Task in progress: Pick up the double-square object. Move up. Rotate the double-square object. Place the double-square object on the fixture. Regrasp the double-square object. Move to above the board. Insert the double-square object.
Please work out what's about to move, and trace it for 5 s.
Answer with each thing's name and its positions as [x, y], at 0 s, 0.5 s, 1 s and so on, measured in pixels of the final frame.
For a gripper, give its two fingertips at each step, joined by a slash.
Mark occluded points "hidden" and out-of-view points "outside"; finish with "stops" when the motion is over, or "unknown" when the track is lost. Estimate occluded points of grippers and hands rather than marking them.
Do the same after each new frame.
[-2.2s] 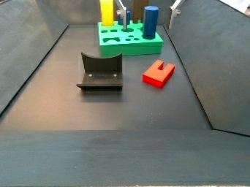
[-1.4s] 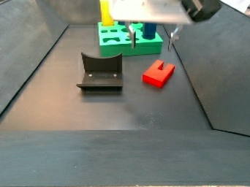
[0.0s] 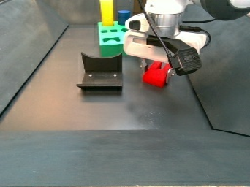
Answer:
red double-square block: [158, 73] [157, 72] [159, 73] [162, 61] [163, 54] [165, 53] [168, 54] [171, 55] [172, 56] [171, 59] [170, 60]
gripper: [149, 77]/[161, 80] [149, 76]/[160, 79] [151, 76]/[162, 79] [153, 64]/[165, 67] [152, 60]/[166, 64] [154, 56]/[167, 61] [155, 55]/[165, 62] [157, 55]/[163, 62] [160, 55]/[160, 62] [162, 55]/[158, 61] [164, 56]/[155, 61]

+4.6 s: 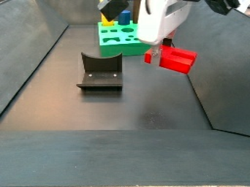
red double-square block: [171, 59] [170, 60] [168, 60] [166, 60] [164, 69] [161, 83] [158, 89] [157, 92] stops
gripper: [162, 55]/[157, 61] [165, 56]/[155, 61] [166, 57]/[153, 59] [167, 58]/[153, 58] [166, 67]/[152, 67] [163, 82]/[150, 82] [168, 86]/[141, 86] [172, 72]/[142, 72] [176, 56]/[144, 56] [173, 57]/[147, 64] [169, 56]/[151, 67]

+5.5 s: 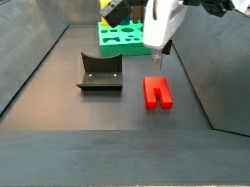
red double-square block: [157, 92] [157, 92] [157, 92] [157, 92] [157, 92] [157, 92] [157, 92] [157, 92] [158, 91] [159, 84] [161, 77]
gripper: [164, 54]/[157, 69] [159, 54]/[162, 69] [154, 54]/[168, 69] [149, 55]/[173, 68] [146, 56]/[176, 66] [144, 59]/[177, 63] [144, 61]/[176, 62] [143, 74]/[174, 75] [142, 85]/[170, 86] [149, 86]/[161, 86] [150, 73]/[164, 74]

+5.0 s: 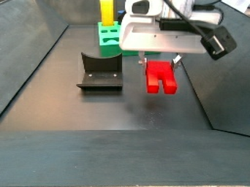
red double-square block: [161, 77] [163, 61] [167, 41] [162, 24] [145, 18] [129, 20] [114, 21] [103, 22] [101, 21] [101, 40] [102, 59]
gripper: [150, 73]/[164, 74] [152, 59]/[166, 60] [156, 36]/[172, 37] [149, 23]/[165, 23] [133, 15]/[149, 16] [118, 11]/[134, 11] [106, 18]/[121, 19] [94, 18]/[109, 19] [93, 17]/[108, 17] [94, 25]/[109, 25] [95, 49]/[108, 48]

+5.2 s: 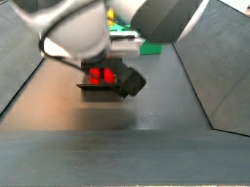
gripper: [95, 58]/[107, 58] [94, 61]/[107, 61] [85, 56]/[113, 56] [81, 34]/[112, 35] [80, 12]/[112, 11] [82, 6]/[114, 4] [82, 8]/[114, 5] [82, 8]/[115, 5] [82, 7]/[116, 5] [81, 5]/[117, 3] [85, 23]/[119, 20]

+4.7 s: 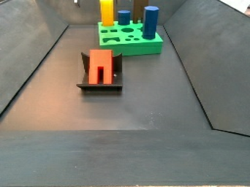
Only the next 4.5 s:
red double-square block: [101, 66] [101, 66] [101, 66] [101, 65] [101, 64] [101, 55] [98, 33] [95, 8] hidden hidden
gripper: [81, 6]/[116, 3] [87, 34]/[119, 31] [89, 54]/[118, 51] [89, 63]/[117, 61] [94, 64]/[112, 63] [95, 54]/[108, 52] [91, 31]/[106, 30] [87, 4]/[103, 3] outside outside

